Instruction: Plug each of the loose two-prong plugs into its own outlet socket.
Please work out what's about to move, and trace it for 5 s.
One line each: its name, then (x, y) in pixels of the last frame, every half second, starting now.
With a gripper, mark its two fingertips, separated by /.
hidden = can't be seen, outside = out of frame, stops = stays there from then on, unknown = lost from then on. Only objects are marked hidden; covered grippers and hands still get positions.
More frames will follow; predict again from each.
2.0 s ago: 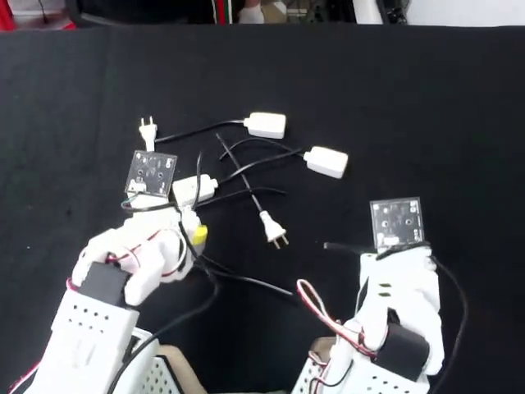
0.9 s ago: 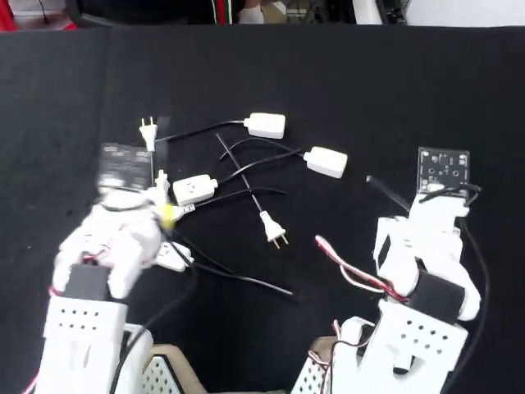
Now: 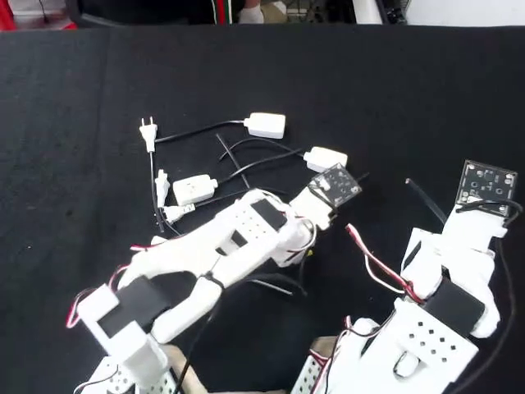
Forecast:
white outlet socket with black cord: (298, 245) (328, 226) (320, 239) (320, 239) (320, 239) (320, 239) (322, 238) (323, 237) (322, 244) (355, 246) (439, 256)
white two-prong plug with black cord: (450, 235) (450, 235) (450, 235) (434, 233) (360, 227) (324, 237) (323, 237) (322, 236) (319, 243) (352, 244) (430, 254)
left gripper: (304, 253)/(290, 236) (336, 236)/(322, 218) (330, 251)/(313, 231) (314, 237)/(282, 216) (220, 213)/(171, 211) (168, 227)/(120, 235) (169, 233)/(124, 242) (171, 240)/(128, 248) stops
right gripper: (446, 241)/(457, 231) (446, 241)/(457, 231) (446, 241)/(457, 231) (430, 240)/(441, 229) (358, 235)/(366, 223) (322, 244)/(328, 232) (321, 243)/(327, 231) (320, 243)/(326, 231) (317, 249)/(324, 237) (350, 250)/(356, 238) (427, 261)/(431, 249)

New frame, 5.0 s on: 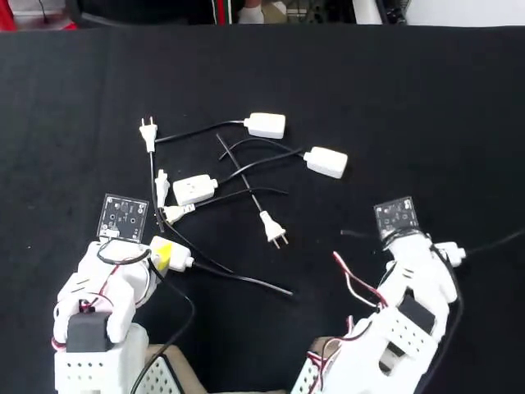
left gripper: (171, 243)/(130, 249) (171, 243)/(130, 249) (161, 247)/(119, 251) (141, 247)/(98, 254) (135, 261)/(101, 259) stops
right gripper: (427, 261)/(431, 249) (424, 260)/(463, 254) (425, 254)/(473, 253) (394, 242)/(435, 234) (287, 222)/(316, 207) (271, 228)/(296, 213) (264, 231)/(289, 216) (264, 232)/(285, 218) (271, 230)/(290, 217) (278, 227)/(295, 215) (275, 229)/(292, 217)

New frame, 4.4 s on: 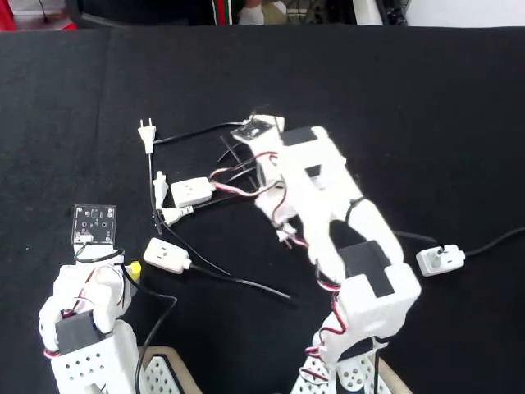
white two-prong plug with black cord: (273, 218) (272, 219) (271, 220) (274, 219) (275, 219) (275, 220) (276, 211) (276, 200) hidden (316, 212) (321, 229)
right gripper: (278, 227)/(295, 214) (276, 229)/(292, 217) (273, 231)/(289, 219) (278, 231)/(292, 220) (278, 229)/(291, 219) (277, 230)/(289, 220) (277, 222)/(288, 212) (277, 210)/(288, 201) (291, 204)/(303, 194) (310, 214)/(322, 205) (322, 238)/(333, 228)

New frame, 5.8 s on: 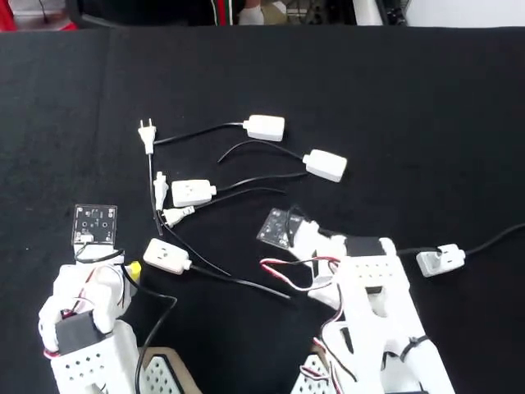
white two-prong plug with black cord: (335, 273) (336, 275) (336, 276) (332, 269) (312, 239) (291, 214) (297, 224) (300, 232) stops
right gripper: (339, 282)/(345, 270) (340, 284)/(347, 271) (340, 285)/(346, 273) (336, 279)/(343, 266) (316, 249)/(324, 237) (295, 225)/(304, 214) (301, 236)/(310, 224) (305, 244)/(315, 232) (306, 244)/(316, 231) (306, 245)/(318, 229) (305, 242)/(321, 225)

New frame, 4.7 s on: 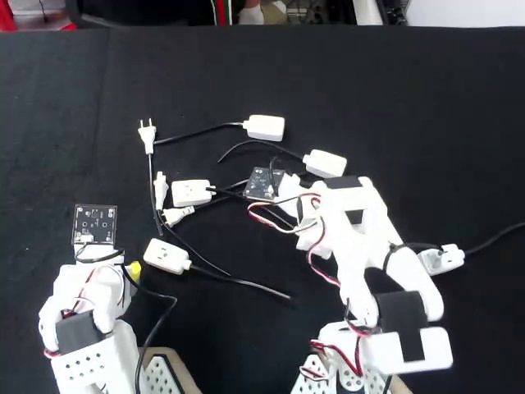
white two-prong plug with black cord: (300, 232) (299, 228) (294, 226) (294, 224) (294, 223) (294, 223) (295, 223) (295, 225) stops
right gripper: (306, 245)/(318, 229) (305, 240)/(323, 222) (299, 238)/(320, 219) (301, 237)/(321, 218) (303, 235)/(323, 216) (308, 230)/(327, 213) (311, 229)/(329, 213) (308, 232)/(327, 215) (302, 237)/(321, 219) (300, 237)/(319, 220) (307, 233)/(325, 217)

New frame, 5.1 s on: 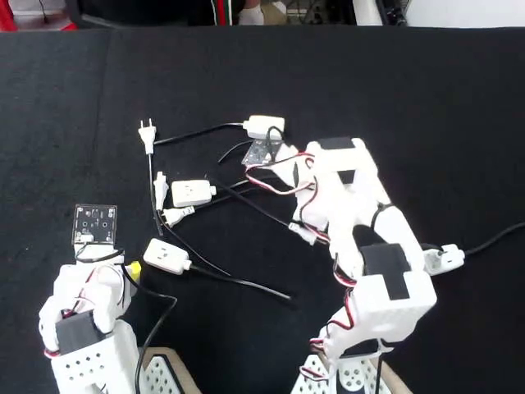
white two-prong plug with black cord: (293, 227) (293, 227) (293, 228) (294, 230) (293, 230) (290, 235) (288, 205) (253, 165) (211, 160) (196, 170) (194, 174)
left gripper: (136, 263)/(103, 260) (136, 263)/(103, 260) (136, 263)/(103, 260) (136, 263)/(103, 260) (136, 263)/(103, 260) (136, 263)/(103, 260) (141, 263)/(108, 259) (162, 224)/(122, 225) (192, 205)/(148, 205) (200, 203)/(160, 198) (194, 199)/(157, 190)
right gripper: (308, 232)/(326, 217) (311, 230)/(329, 215) (312, 233)/(330, 218) (306, 238)/(324, 222) (298, 241)/(314, 227) (296, 246)/(306, 235) (294, 217)/(303, 206) (254, 180)/(266, 173) (207, 176)/(222, 170) (187, 183)/(203, 176) (182, 185)/(201, 176)

